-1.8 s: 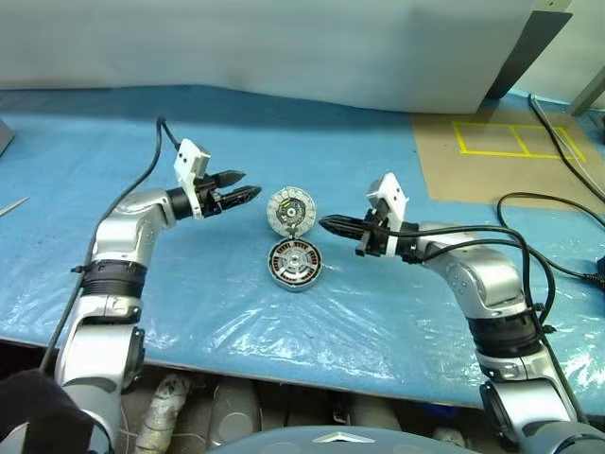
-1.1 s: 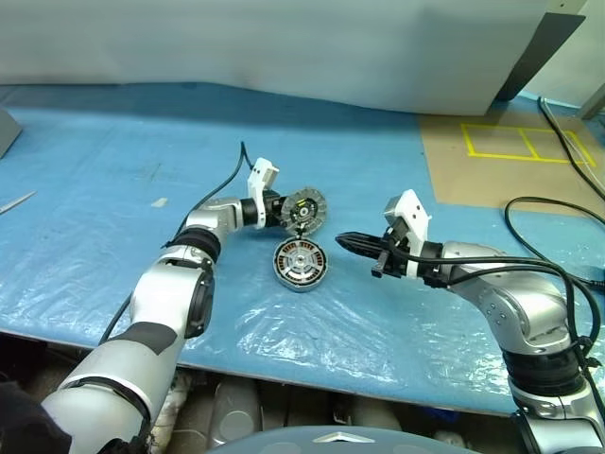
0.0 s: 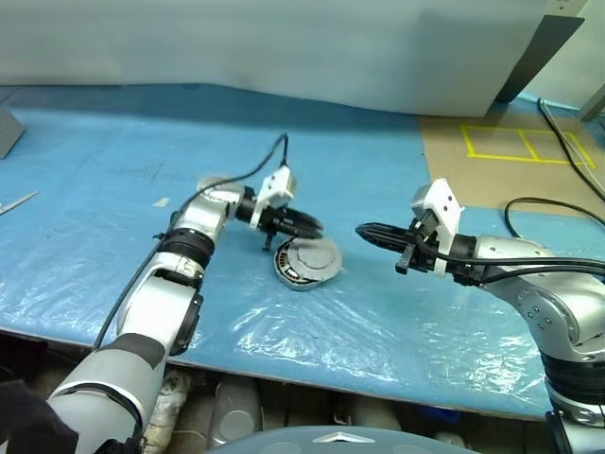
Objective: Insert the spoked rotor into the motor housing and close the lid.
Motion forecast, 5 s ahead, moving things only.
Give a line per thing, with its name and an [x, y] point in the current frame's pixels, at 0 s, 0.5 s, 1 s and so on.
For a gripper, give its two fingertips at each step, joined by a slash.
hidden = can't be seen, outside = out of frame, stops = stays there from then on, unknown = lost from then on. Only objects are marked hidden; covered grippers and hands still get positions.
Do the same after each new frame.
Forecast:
round silver motor housing: [301, 264] [298, 264] [296, 264] [294, 263] [290, 261] [285, 254] stops
round silver motor lid: [314, 257] [311, 256] [309, 256] [306, 255] [299, 252] [288, 246] stops
left gripper: [322, 226]/[321, 236] [283, 218]/[284, 228] [250, 242]/[253, 251] [260, 264]/[262, 274] [265, 262]/[266, 273] [262, 259]/[263, 269] [260, 257]/[262, 267] [259, 255]/[261, 265] [262, 250]/[264, 259] [269, 241]/[272, 250] [270, 242]/[272, 250]
right gripper: [355, 230]/[359, 226] [327, 253]/[335, 229] [307, 271]/[318, 232] [303, 271]/[311, 236] [297, 265]/[305, 233] [287, 257]/[295, 227] [279, 253]/[289, 224] [278, 254]/[288, 225] [280, 256]/[289, 228] [288, 256]/[296, 231] [288, 249]/[299, 221]

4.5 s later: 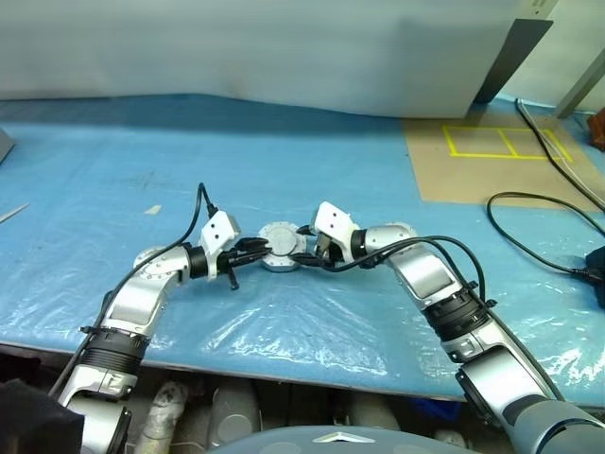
round silver motor housing: [282, 249] [284, 249] [286, 249] [288, 250] [287, 249] [285, 249] [283, 246] [280, 239] [280, 233] [285, 202] [286, 201]
round silver motor lid: [282, 243] [284, 243] [286, 244] [288, 244] [287, 244] [285, 243] [283, 241] [279, 236] [280, 230] [285, 201] [286, 199]
left gripper: [269, 241]/[272, 250] [270, 242]/[272, 250] [270, 243]/[272, 251] [270, 243]/[272, 252] [269, 242]/[271, 250] [265, 239]/[267, 248] [263, 240]/[265, 249] [262, 246]/[264, 255] [261, 257]/[263, 265] [252, 239]/[257, 248] [273, 217]/[277, 227]
right gripper: [288, 256]/[296, 231] [288, 249]/[299, 221] [287, 241]/[301, 212] [296, 233]/[311, 212] [313, 246]/[320, 250] [291, 267]/[299, 271] [287, 256]/[294, 263] [287, 251]/[291, 259] [288, 247]/[292, 254] [294, 220]/[300, 229] [295, 219]/[301, 227]

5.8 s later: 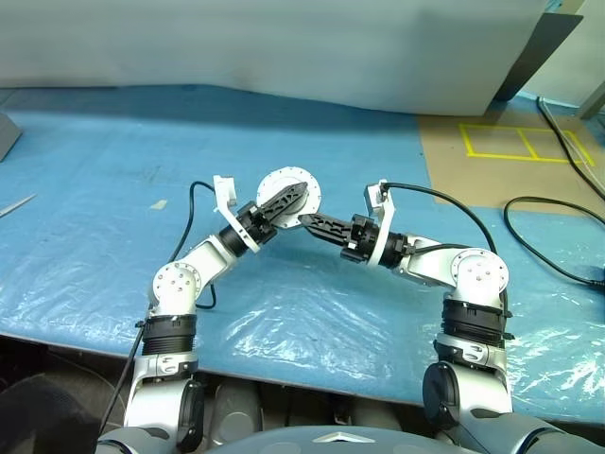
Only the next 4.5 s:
round silver motor housing: [288, 199] [287, 199] [291, 200] [266, 191] [193, 177] [179, 196] [175, 197] [168, 198] stops
round silver motor lid: [288, 197] [287, 197] [291, 198] [266, 189] [192, 174] [178, 192] [174, 192] [167, 194] stops
left gripper: [307, 183]/[308, 194] [303, 185]/[302, 194] [307, 188]/[304, 197] [279, 175]/[277, 184] [199, 161]/[199, 175] [190, 175]/[189, 195] [119, 171]/[121, 205] [261, 168]/[289, 182] [277, 181]/[302, 201] [277, 181]/[302, 201]
right gripper: [298, 218]/[303, 225] [296, 218]/[302, 225] [296, 213]/[299, 221] [296, 210]/[295, 219] [286, 210]/[290, 220] [285, 211]/[289, 220] [284, 212]/[288, 220] [314, 195]/[325, 194] [329, 196]/[348, 192] [331, 195]/[353, 190]

